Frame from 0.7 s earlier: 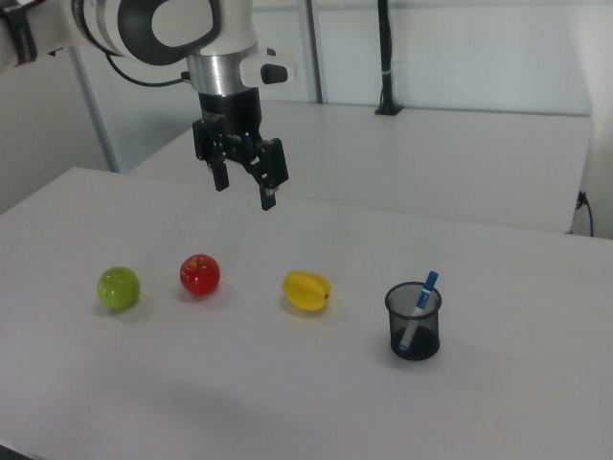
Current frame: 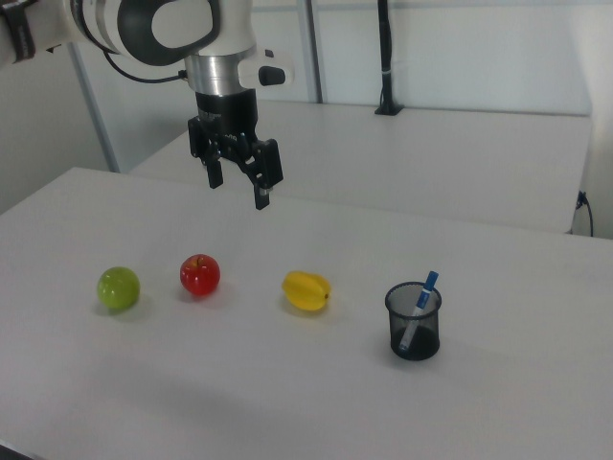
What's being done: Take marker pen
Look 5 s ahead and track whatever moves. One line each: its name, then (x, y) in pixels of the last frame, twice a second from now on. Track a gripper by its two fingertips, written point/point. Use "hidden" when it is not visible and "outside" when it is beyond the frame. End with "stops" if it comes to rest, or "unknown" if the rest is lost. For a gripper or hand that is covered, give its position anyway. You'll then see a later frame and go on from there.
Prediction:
gripper: (263, 205)/(220, 187) (262, 205)/(220, 186) (258, 204)/(216, 183) (260, 203)/(218, 182) (286, 206)/(245, 186) (357, 211)/(315, 191) (414, 243)/(378, 225) (430, 259)/(400, 242) (444, 269)/(415, 254) (448, 282)/(424, 269) (445, 279)/(433, 272)

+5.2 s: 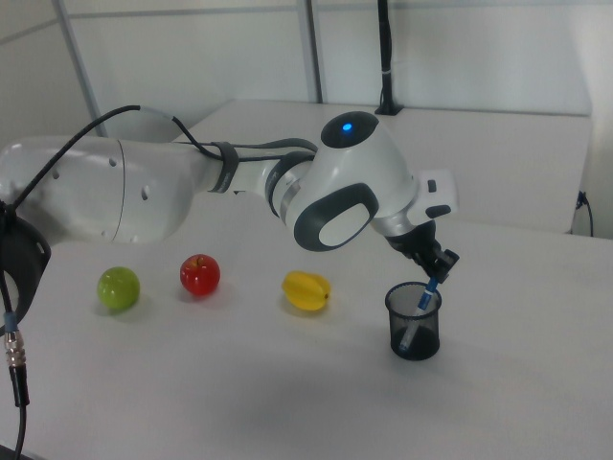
blue and white marker pen: (420, 311) (423, 280) (426, 248) (363, 234) (299, 228) (246, 256) (210, 288) (207, 317) (211, 325) (207, 324) (203, 323)
gripper: (444, 278)/(435, 273) (444, 274)/(436, 270) (447, 214)/(439, 210) (424, 170)/(415, 166) (324, 191)/(316, 187) (254, 215)/(247, 212) (233, 264)/(226, 262) (231, 290)/(224, 288) (239, 290)/(224, 287) (254, 268)/(228, 261) (262, 229)/(225, 217)

